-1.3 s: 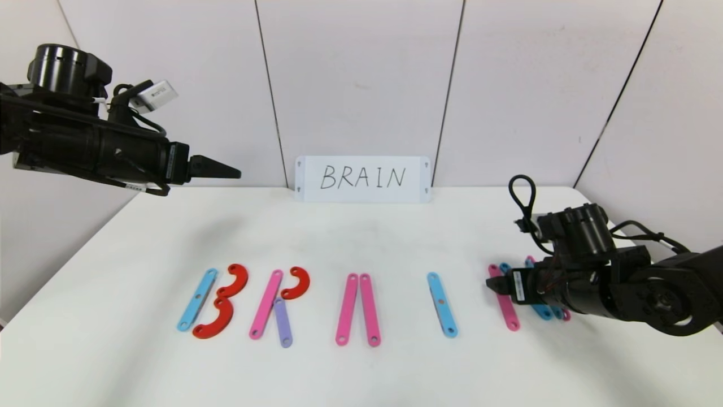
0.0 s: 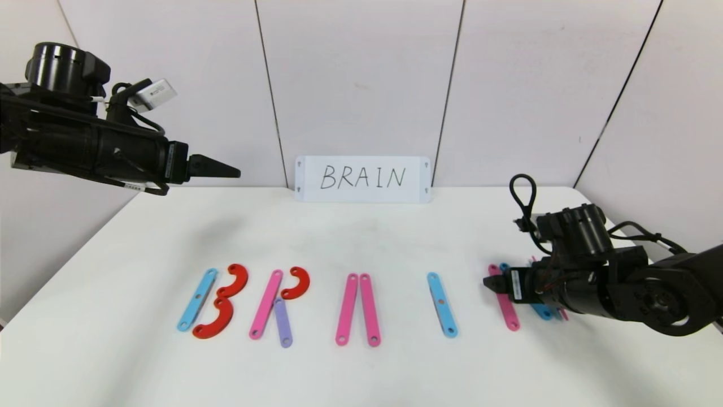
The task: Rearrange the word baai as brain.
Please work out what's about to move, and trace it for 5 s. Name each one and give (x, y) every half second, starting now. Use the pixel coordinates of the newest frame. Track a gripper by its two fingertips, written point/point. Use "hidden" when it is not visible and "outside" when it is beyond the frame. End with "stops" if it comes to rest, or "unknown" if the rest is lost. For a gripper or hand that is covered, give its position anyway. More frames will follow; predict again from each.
robot's right gripper: (488, 287)/(539, 285) (492, 284)/(544, 283) (491, 287)/(542, 286) (489, 289)/(540, 288) (489, 291)/(540, 290) (487, 284)/(537, 283) (499, 276)/(550, 277) (501, 278)/(551, 281) (502, 280)/(551, 284) (501, 282)/(549, 285) (497, 282)/(545, 285)

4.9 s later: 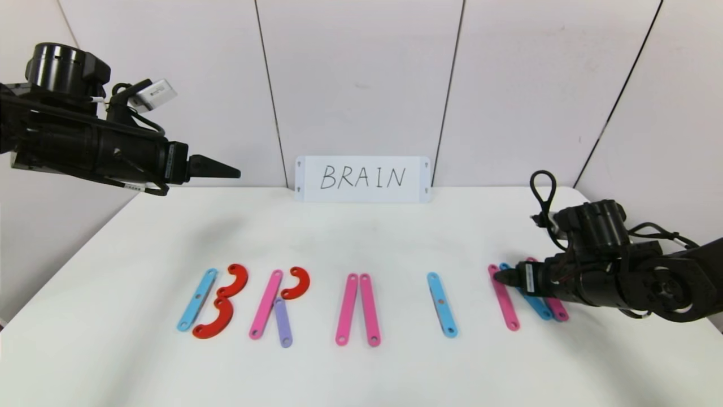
robot's left gripper: (198, 173)/(233, 173) (198, 173)/(233, 173) (187, 177)/(223, 178) (141, 206)/(186, 215) (31, 264)/(100, 285) outside/(4, 367) outside outside outside outside outside
robot's right gripper: (497, 283)/(545, 286) (501, 274)/(550, 276) (521, 241)/(574, 241) (569, 247)/(632, 247) (660, 297)/outside outside outside outside outside outside outside

